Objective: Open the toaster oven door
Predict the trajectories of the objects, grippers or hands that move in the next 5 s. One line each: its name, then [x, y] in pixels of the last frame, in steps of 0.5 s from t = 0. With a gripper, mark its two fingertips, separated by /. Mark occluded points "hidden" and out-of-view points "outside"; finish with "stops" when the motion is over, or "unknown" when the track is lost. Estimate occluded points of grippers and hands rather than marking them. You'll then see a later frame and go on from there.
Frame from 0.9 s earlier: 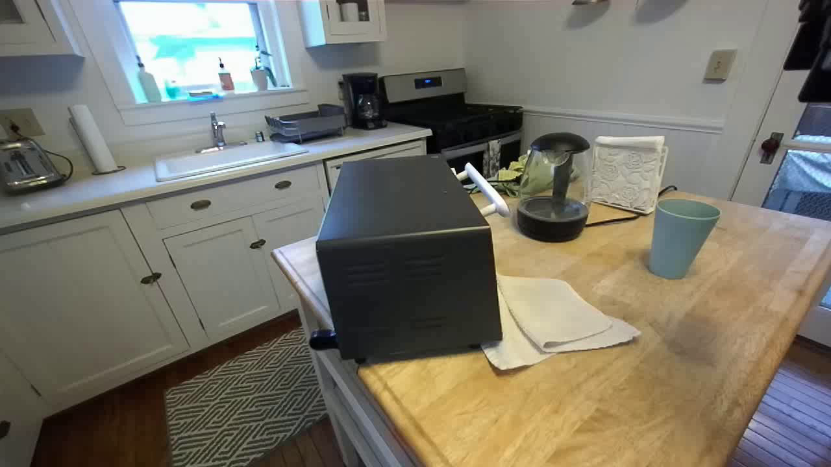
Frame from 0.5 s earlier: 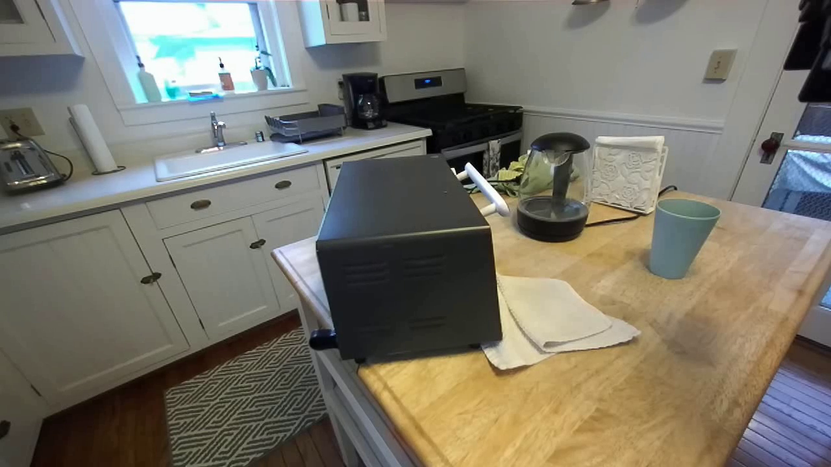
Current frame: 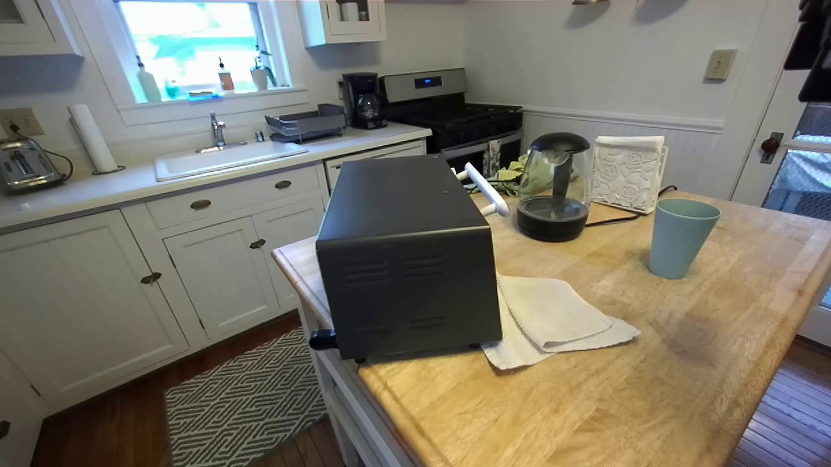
toaster oven door with white handle: [473, 233] [473, 233] [473, 233] [473, 233] [473, 233] [473, 233] [473, 233] [473, 233] [475, 233] [480, 235] [491, 237]
gripper: [799, 71]/[813, 101] [787, 70]/[797, 100] [703, 108]/[677, 126] [633, 146]/[581, 152] [571, 155]/[519, 153] [566, 155]/[514, 154] [549, 174]/[498, 170] [534, 187]/[484, 182] [533, 194]/[483, 188] [539, 194]/[490, 188] [559, 197]/[509, 189]

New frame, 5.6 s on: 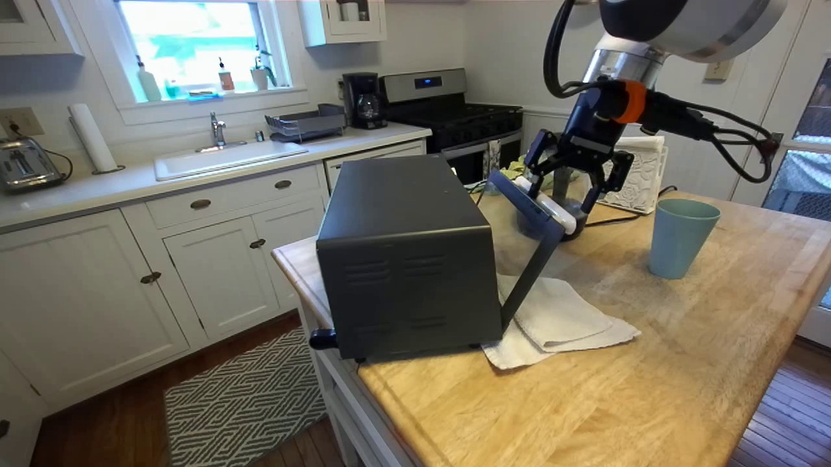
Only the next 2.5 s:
toaster oven door with white handle: [504, 240] [518, 250] [528, 272] stops
gripper: [582, 210]/[533, 197] [607, 229]/[563, 210] [625, 230]/[583, 211] [604, 205]/[564, 196] [613, 165]/[581, 174] [603, 134]/[592, 137]

